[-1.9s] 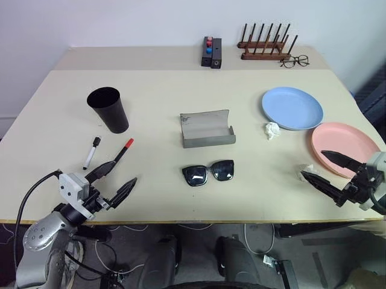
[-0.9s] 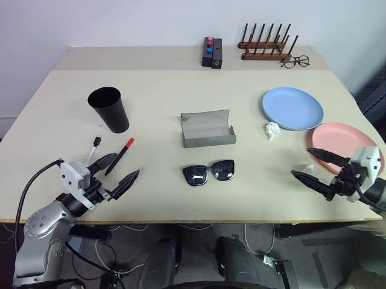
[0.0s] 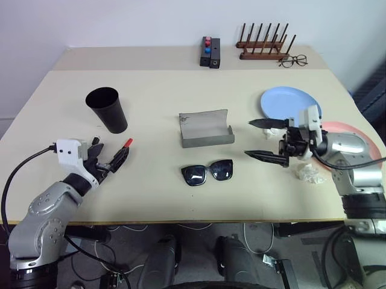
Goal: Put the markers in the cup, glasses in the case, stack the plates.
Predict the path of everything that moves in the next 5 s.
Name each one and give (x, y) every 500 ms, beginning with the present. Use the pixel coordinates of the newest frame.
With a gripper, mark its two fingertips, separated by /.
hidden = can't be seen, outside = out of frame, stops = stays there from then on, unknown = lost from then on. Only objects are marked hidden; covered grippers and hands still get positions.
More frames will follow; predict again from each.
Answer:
black marker with red cap: (119, 157) (119, 157) (118, 157) (116, 157) (113, 158) (115, 138) (123, 87) (115, 53) (77, 52) (75, 70) (87, 84)
left gripper: (103, 143)/(128, 147) (104, 145)/(130, 148) (109, 147)/(133, 150) (110, 149)/(126, 152) (112, 151)/(120, 153) (114, 133)/(119, 134) (121, 84)/(127, 84) (112, 50)/(118, 50) (72, 47)/(79, 46) (70, 66)/(76, 66) (73, 73)/(86, 74)
right gripper: (249, 123)/(244, 152) (232, 115)/(230, 145) (222, 111)/(221, 142) (222, 115)/(221, 146) (221, 118)/(221, 149) (223, 112)/(222, 142) (230, 92)/(225, 121) (229, 79)/(223, 110) (219, 81)/(216, 116) (216, 83)/(214, 118) (216, 83)/(213, 118)

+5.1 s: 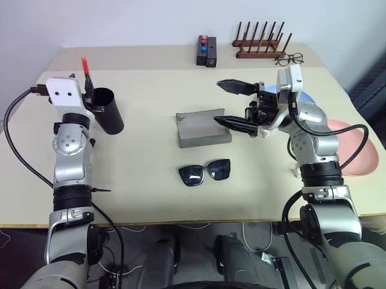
black marker with red cap: (90, 86) (110, 108) (109, 108) (109, 108) (109, 108) (109, 108) (109, 108) (109, 108) hidden (109, 108) (109, 108)
white marker with black cap: (86, 154) (86, 154) (86, 154) (86, 154) (86, 154) (87, 157) (87, 163) (119, 132) (112, 71) (77, 55) (75, 66)
left gripper: (73, 74)/(89, 75) (57, 69)/(94, 68) outside outside (71, 150)/(97, 155) (77, 153)/(97, 157) (86, 160)/(91, 161) (118, 129)/(123, 131) (109, 69)/(115, 70) (73, 54)/(80, 53) (71, 63)/(78, 62)
right gripper: (217, 83)/(213, 118) (217, 83)/(213, 117) (220, 108)/(221, 141) (219, 117)/(221, 149) (219, 125)/(222, 157) (219, 129)/(222, 160) (218, 129)/(222, 160) (219, 126)/(221, 156) (216, 111)/(214, 142) (211, 93)/(207, 126) (211, 85)/(206, 119)

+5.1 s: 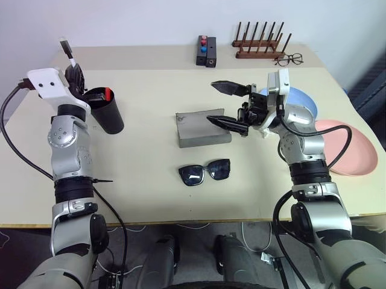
white marker with black cap: (75, 68) (81, 74) hidden hidden hidden (106, 115) stops
left gripper: (71, 65)/(78, 64) (77, 71)/(84, 70) (77, 75)/(108, 72) (118, 87)/(140, 93) (164, 103)/(176, 121) (191, 119)/(195, 142) (197, 130)/(198, 151) (197, 142)/(198, 149) (194, 144)/(195, 149) (186, 144)/(188, 149) (184, 144)/(185, 151)
right gripper: (211, 84)/(206, 117) (211, 82)/(207, 116) (215, 81)/(209, 113) (233, 96)/(224, 125) (251, 114)/(239, 141) (260, 125)/(247, 151) (264, 125)/(249, 151) (265, 128)/(250, 153) (265, 127)/(250, 153) stops

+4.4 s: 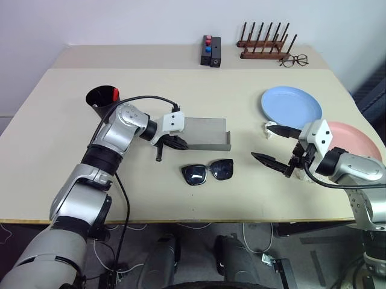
black sunglasses: (207, 172) (207, 172) (207, 172) (207, 172) (207, 172) (207, 172) (209, 171) (217, 168) (214, 135) (193, 117) (190, 125)
left gripper: (187, 144)/(188, 148) (184, 144)/(185, 151) (182, 143)/(183, 153) (190, 129)/(192, 154) (210, 137)/(210, 163) (213, 154)/(212, 177) (214, 159)/(214, 176) (218, 161)/(218, 167) (215, 132)/(214, 137) (195, 114)/(195, 118) (192, 122)/(192, 126)
right gripper: (266, 127)/(251, 153) (267, 129)/(252, 154) (268, 131)/(253, 156) (274, 129)/(258, 154) (279, 129)/(262, 153) (281, 133)/(264, 157) (281, 133)/(264, 157) (282, 134)/(264, 158) (279, 128)/(263, 153) (284, 139)/(271, 165) (298, 150)/(287, 179)

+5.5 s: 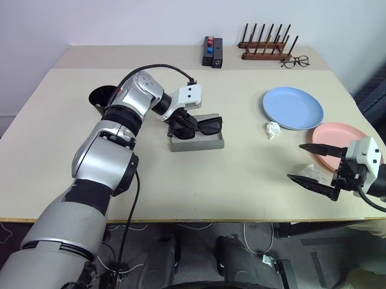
grey glasses case: (196, 132) (195, 135) (195, 135) (195, 138) (196, 143) (197, 147) (197, 147) (197, 147) (197, 147) (196, 147) (194, 147)
black sunglasses: (197, 128) (195, 138) (195, 138) hidden hidden hidden hidden hidden hidden hidden hidden
pink plate: (346, 149) (346, 149) (346, 149) (346, 149) (346, 149) (346, 149) (346, 149) (346, 149) (346, 149) (335, 124) (323, 98)
blue plate: (292, 108) (292, 108) (292, 108) (292, 108) (292, 108) (292, 108) (292, 108) (292, 108) (292, 108) (286, 105) (280, 102)
left gripper: (198, 125)/(198, 129) (196, 128)/(194, 145) (200, 101)/(203, 111) (195, 108)/(196, 112) (190, 121)/(191, 125) (184, 134)/(185, 137) (209, 127)/(210, 138) (229, 130)/(229, 150) (244, 133)/(245, 161) (242, 130)/(244, 157) (240, 128)/(244, 154)
right gripper: (299, 146)/(286, 175) (296, 144)/(285, 174) (291, 140)/(279, 170) (289, 137)/(276, 165) (289, 134)/(275, 161) (288, 131)/(274, 157) (301, 130)/(283, 150) (310, 138)/(292, 153) (315, 146)/(303, 154) (307, 127)/(298, 133) (298, 109)/(294, 112)

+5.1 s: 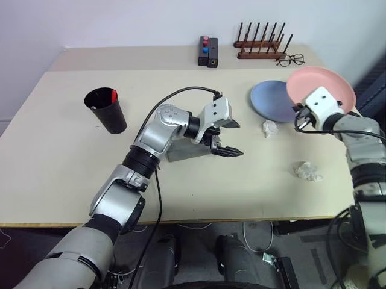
pink plate: (321, 93) (303, 95) (289, 98) (282, 100) stops
crumpled white tissue: (309, 173) (309, 173) (309, 173) (309, 173) (309, 172) (306, 171) (302, 135) (288, 109) (267, 105) stops
left gripper: (240, 127)/(244, 154) (234, 126)/(239, 152) (230, 128)/(235, 154) (233, 135)/(236, 161) (238, 141)/(237, 168) (236, 142)/(234, 169) (234, 137)/(233, 164) (224, 130)/(227, 156) (210, 123)/(217, 147) (215, 124)/(222, 148) (218, 125)/(226, 149)
right gripper: (297, 105)/(293, 108) (291, 100)/(283, 107) (293, 96)/(280, 108) (308, 118)/(295, 134) (323, 158)/(313, 174) (304, 166)/(297, 178) (299, 131)/(296, 135) (286, 103)/(284, 107) (265, 96)/(265, 101) (276, 99)/(260, 109) (273, 122)/(261, 132)

